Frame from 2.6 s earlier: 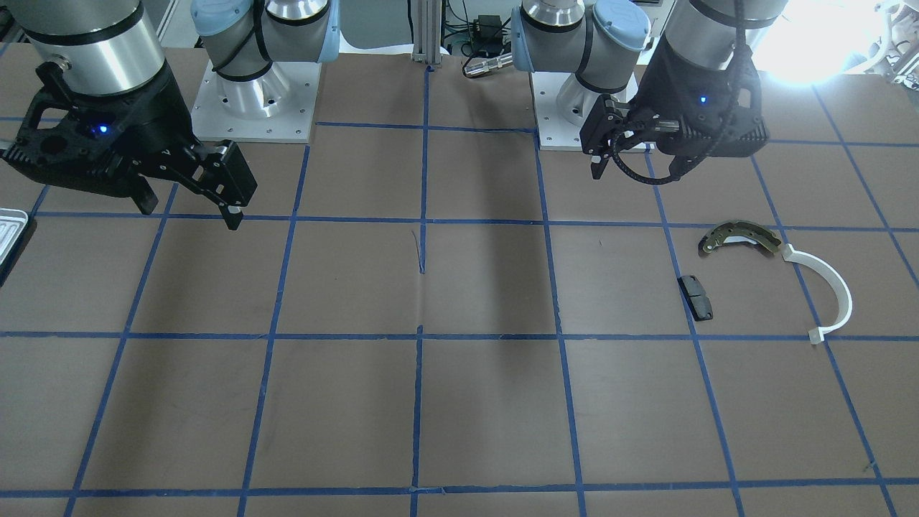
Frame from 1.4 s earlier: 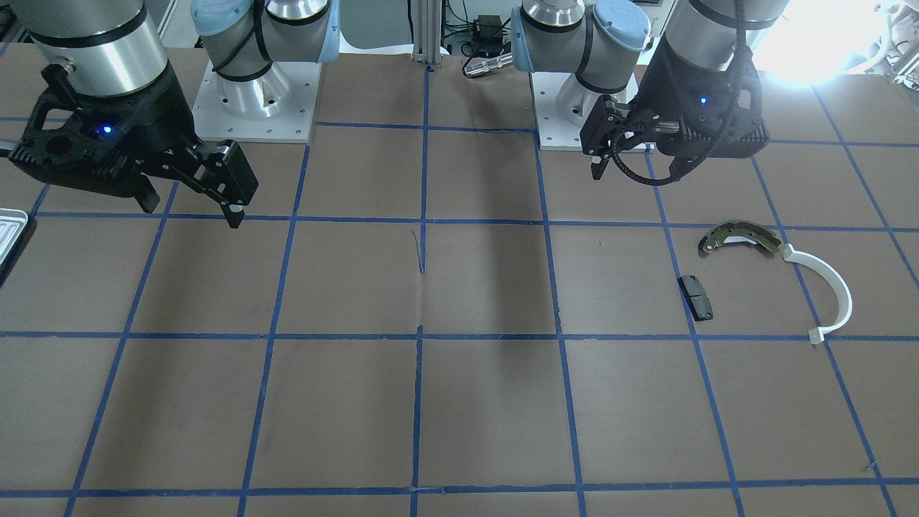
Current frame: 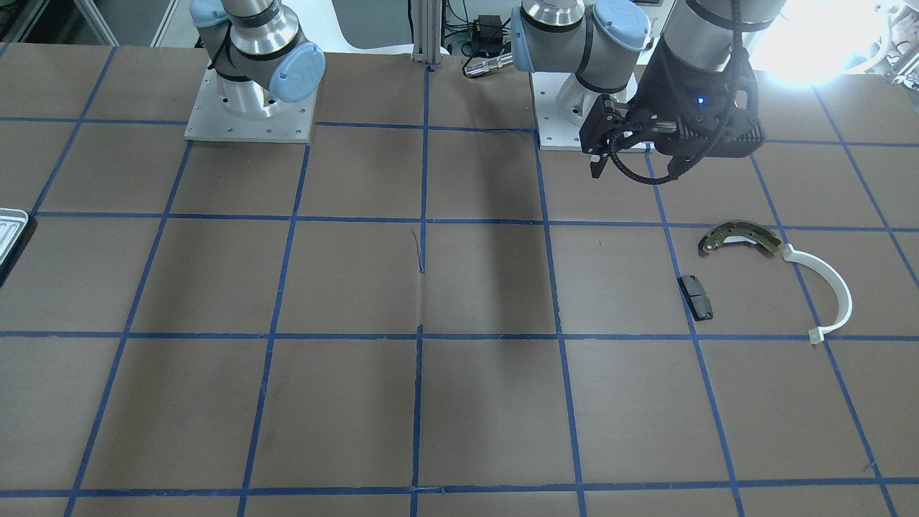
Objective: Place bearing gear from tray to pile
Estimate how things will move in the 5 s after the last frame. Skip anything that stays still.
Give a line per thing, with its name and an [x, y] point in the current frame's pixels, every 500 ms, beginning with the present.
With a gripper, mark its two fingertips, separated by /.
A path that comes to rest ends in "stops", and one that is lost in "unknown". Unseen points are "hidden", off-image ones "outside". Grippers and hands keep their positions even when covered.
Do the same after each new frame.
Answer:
robot's right gripper: outside outside outside outside outside outside outside [17, 203]/outside [220, 221]/[206, 218] [364, 255]/[350, 251] [424, 282]/[411, 279]

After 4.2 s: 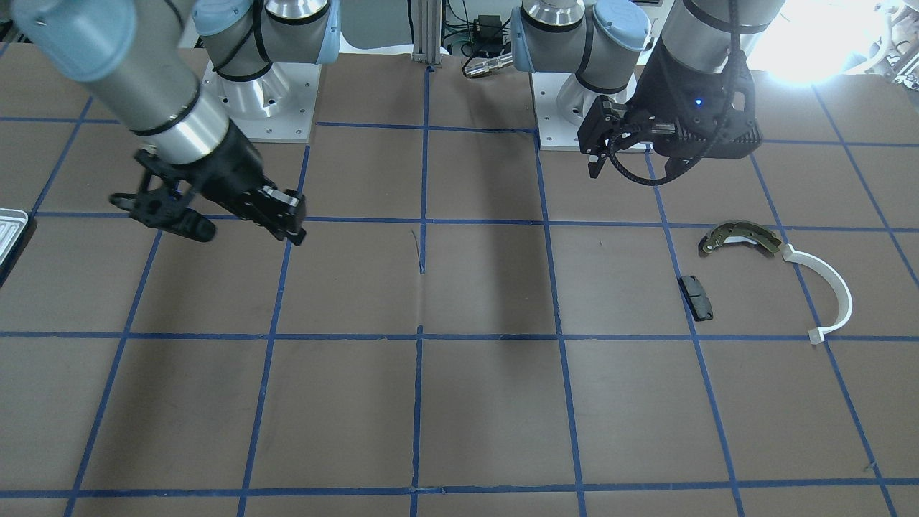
robot's left gripper: [664, 175]/[594, 174] [664, 175]/[594, 174] [664, 175]/[594, 173] [664, 175]/[594, 174] [660, 180]/[591, 180] [596, 249]/[532, 247] [498, 291]/[440, 286] [474, 296]/[422, 294] [473, 304]/[423, 304] [478, 312]/[431, 314] [468, 317]/[437, 320]
robot's right gripper: [307, 240]/[293, 237] [400, 267]/[387, 264] [430, 290]/[416, 288] [412, 301]/[363, 295] [250, 263]/[183, 258] [54, 231]/outside outside outside outside outside outside

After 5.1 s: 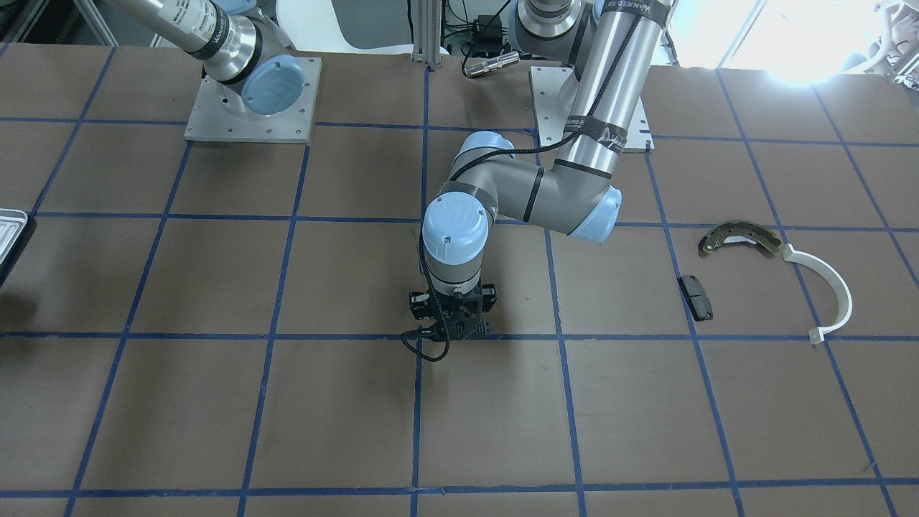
robot's left gripper: [467, 317]/[437, 320] [463, 318]/[447, 319] [541, 324]/[524, 323] [658, 314]/[642, 312] [744, 313]/[728, 311] [756, 320]/[723, 316] [722, 324]/[670, 317] [607, 323]/[554, 317] [487, 320]/[435, 317] [452, 319]/[402, 318] [445, 334]/[397, 334]
robot's right gripper: outside outside [91, 222]/[76, 222] [276, 262]/[261, 258] [407, 312]/[393, 308] [430, 325]/[409, 320] [366, 321]/[308, 303] [245, 266]/[171, 249] [246, 222]/[176, 208] stops

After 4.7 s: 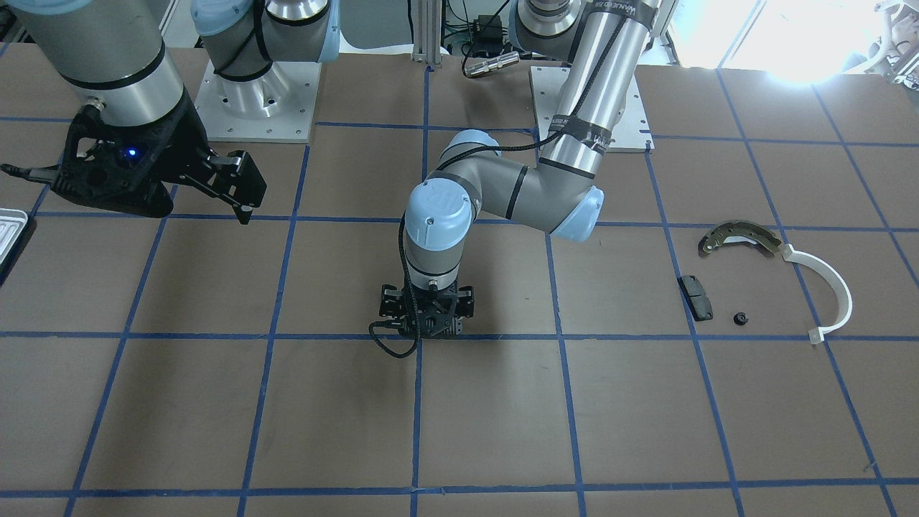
robot's left gripper: [449, 323]/[399, 322] [447, 334]/[402, 334] [442, 327]/[412, 328] [442, 332]/[429, 332] [565, 331]/[551, 330] [700, 311]/[686, 309] [782, 318]/[769, 315] [784, 317]/[771, 314] [768, 313]/[756, 311] [785, 322]/[756, 316] [789, 328]/[732, 320]

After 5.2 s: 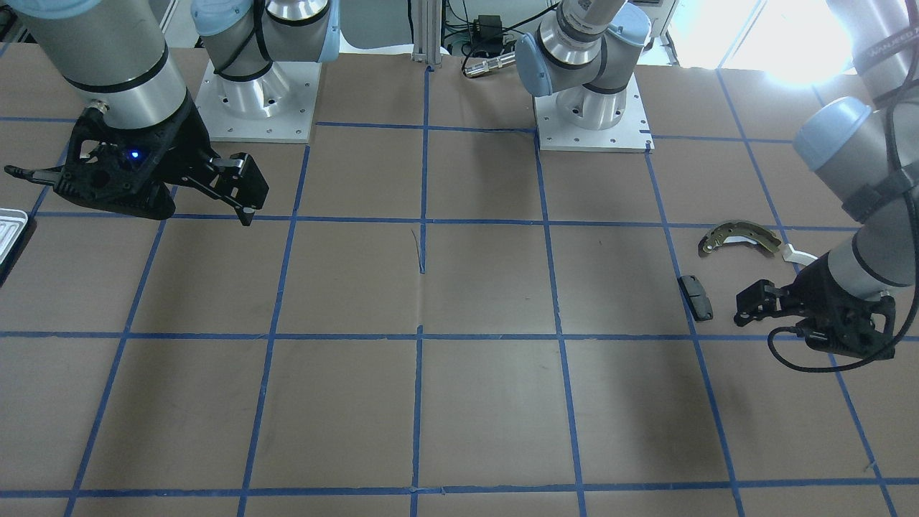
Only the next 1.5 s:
robot's left gripper: [761, 307]/[696, 301] [660, 229]/[585, 222] [666, 186]/[594, 180] [682, 187]/[612, 187]

